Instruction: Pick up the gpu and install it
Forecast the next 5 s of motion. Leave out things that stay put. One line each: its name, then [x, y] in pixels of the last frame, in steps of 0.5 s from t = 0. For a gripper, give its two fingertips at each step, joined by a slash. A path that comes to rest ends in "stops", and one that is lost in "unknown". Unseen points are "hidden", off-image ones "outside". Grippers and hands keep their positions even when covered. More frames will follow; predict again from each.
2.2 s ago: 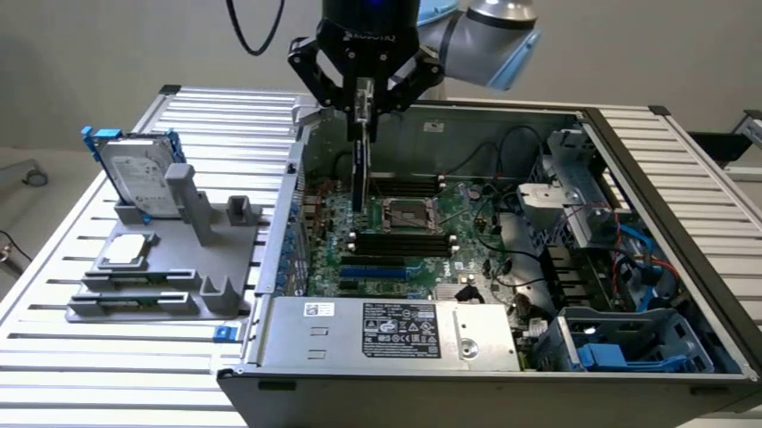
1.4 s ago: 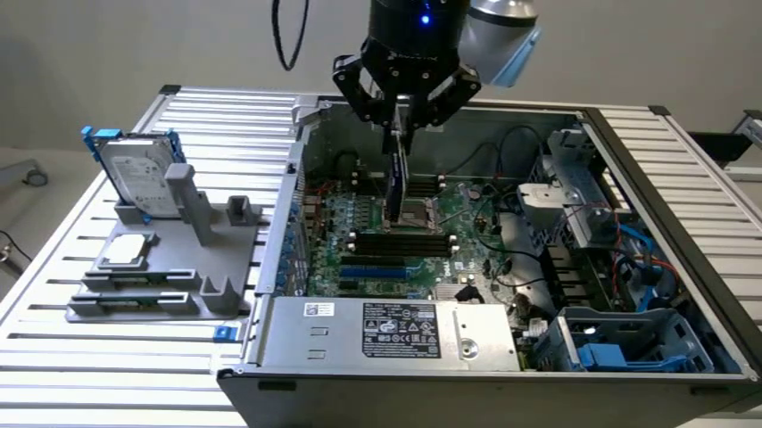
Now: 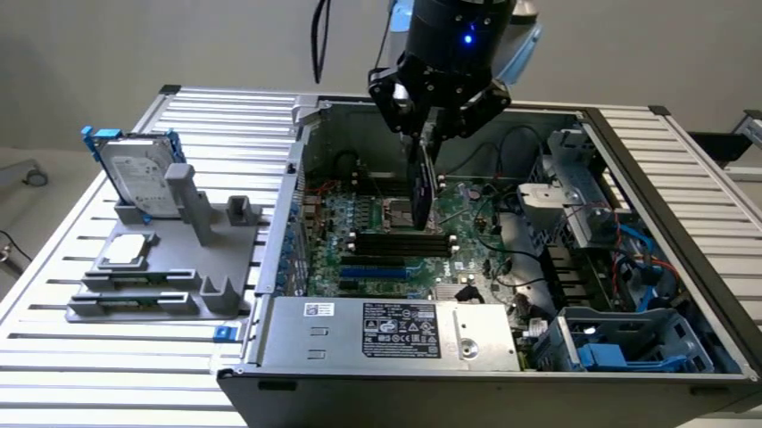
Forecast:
gripper: [426, 157]/[411, 156] [422, 157]/[407, 156] [419, 157]/[404, 155] [416, 156]/[401, 155] [418, 157]/[403, 155] [422, 158]/[408, 158] [421, 161]/[406, 162] [419, 164]/[405, 166] [418, 167]/[404, 170] [417, 170]/[405, 174] [419, 173]/[407, 177]

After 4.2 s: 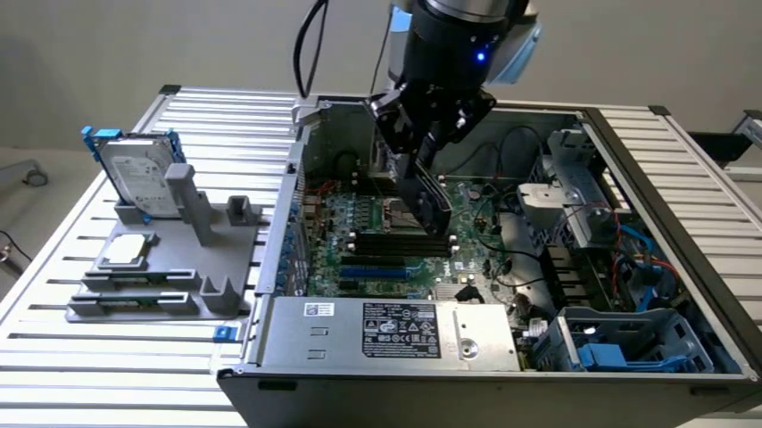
gripper: [417, 169]/[404, 171] [418, 171]/[405, 175] [420, 173]/[409, 178] [423, 175]/[413, 181] [423, 175]/[414, 181] [424, 173]/[415, 180] [423, 172]/[415, 179] [421, 173]/[414, 181] [419, 176]/[413, 185] [417, 179]/[413, 188] [415, 182]/[412, 192]

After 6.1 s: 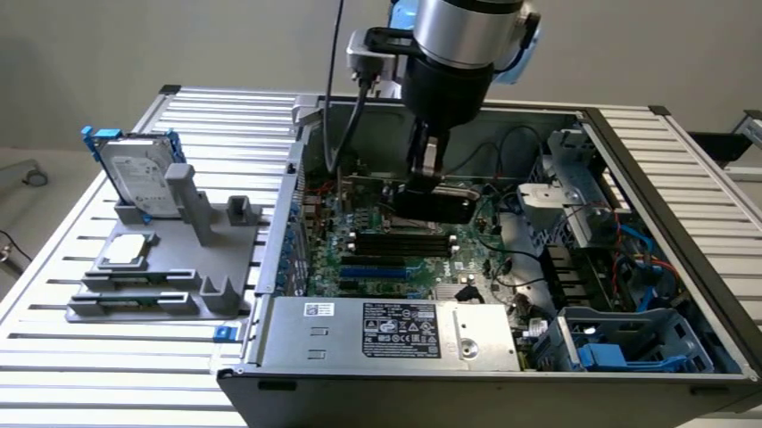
black graphics card: [410, 200] [408, 201] [405, 203] [402, 207] [399, 215] [396, 220] [394, 225] [392, 229] [390, 233] [388, 238] [386, 241]
gripper: [410, 188]/[410, 198] [408, 189]/[408, 200] [406, 191]/[405, 201] [404, 196]/[404, 207] [400, 203]/[400, 213] [397, 210]/[397, 221] [394, 216]/[394, 227] [392, 217]/[392, 228] [391, 221]/[391, 232] [389, 228]/[390, 239] [388, 230]/[389, 241]

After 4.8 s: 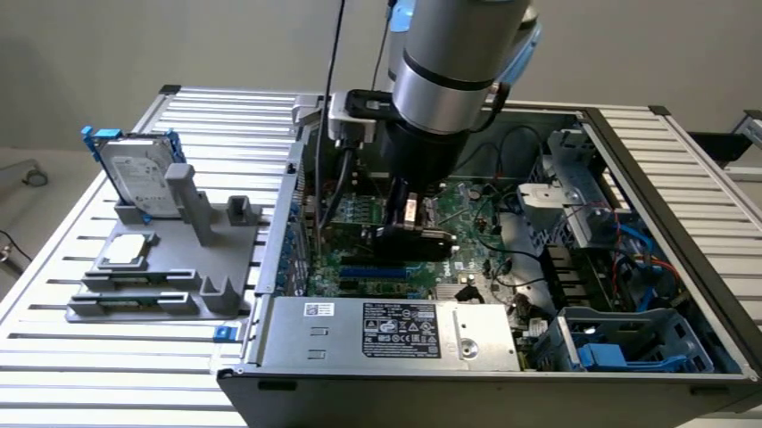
black graphics card: [387, 240] [384, 242] [382, 243] [381, 245] [380, 246] [379, 247] [378, 248] stops
gripper: [389, 230]/[389, 241] [386, 230]/[386, 241] [384, 232]/[384, 243] [383, 234]/[384, 245] [382, 235]/[382, 246] [381, 235]/[381, 246] [380, 236]/[380, 247] stops

